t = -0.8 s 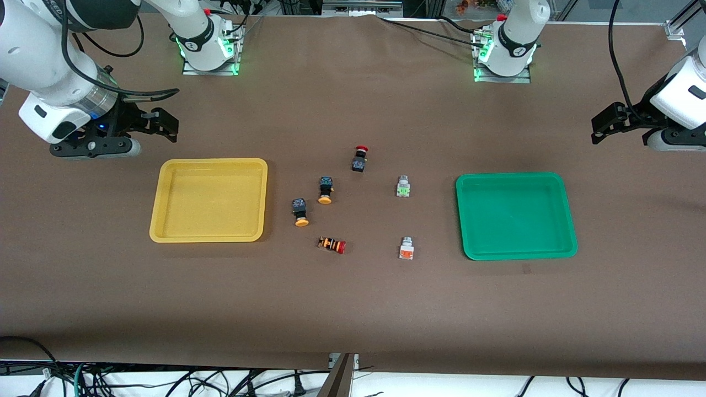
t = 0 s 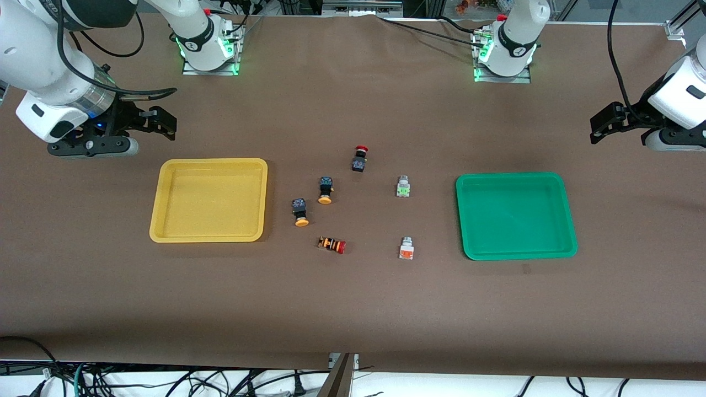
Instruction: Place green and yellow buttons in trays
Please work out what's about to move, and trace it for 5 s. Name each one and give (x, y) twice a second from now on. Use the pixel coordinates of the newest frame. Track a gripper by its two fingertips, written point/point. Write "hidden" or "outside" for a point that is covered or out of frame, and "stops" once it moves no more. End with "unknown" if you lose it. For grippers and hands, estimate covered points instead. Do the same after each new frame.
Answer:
black button with yellow cap: (300, 212) (300, 212) (300, 212) (300, 212) (300, 212) (295, 211) (251, 204) (207, 197) (200, 196) stops
left gripper: (173, 139)/(174, 130) (189, 140)/(192, 131) (224, 155)/(227, 147) (276, 186)/(274, 180) (308, 206)/(293, 206) (302, 210)/(288, 210) (258, 203)/(245, 203) (214, 196)/(201, 196) (212, 192)/(194, 193) (267, 189)/(247, 190) (312, 190)/(294, 189)
right gripper: (593, 143)/(592, 133) (593, 143)/(592, 133) (593, 143)/(592, 133) (582, 147)/(580, 137) (527, 168)/(526, 159) (446, 222)/(446, 213) (424, 237)/(431, 230) (402, 251)/(415, 247) (396, 251)/(411, 248) (438, 246)/(453, 244) (471, 230)/(486, 229)

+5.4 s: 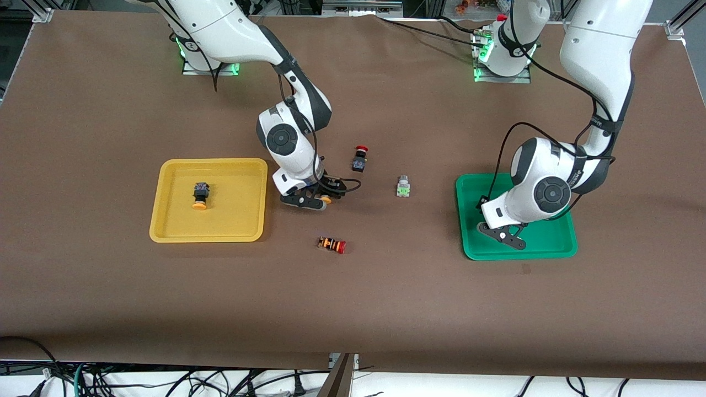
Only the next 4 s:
black button with yellow cap: (325, 190) (318, 194) (286, 194) (253, 195) (231, 195) stops
white and green button: (404, 186) (404, 186) hidden hidden hidden hidden (524, 211) stops
left gripper: (334, 191)/(318, 190) (326, 194)/(311, 193) (295, 194)/(279, 194) (261, 195)/(245, 195) (230, 189)/(216, 188) (203, 169)/(195, 165) (177, 150)/(174, 142) (167, 141)/(167, 131) (168, 139)/(169, 130)
right gripper: (483, 213)/(499, 212) (419, 188)/(436, 189) (408, 186)/(424, 187) (401, 186)/(417, 187) (411, 189)/(426, 189) (454, 198)/(470, 198) (498, 206)/(515, 206) (551, 194)/(560, 189) (589, 176)/(589, 167)

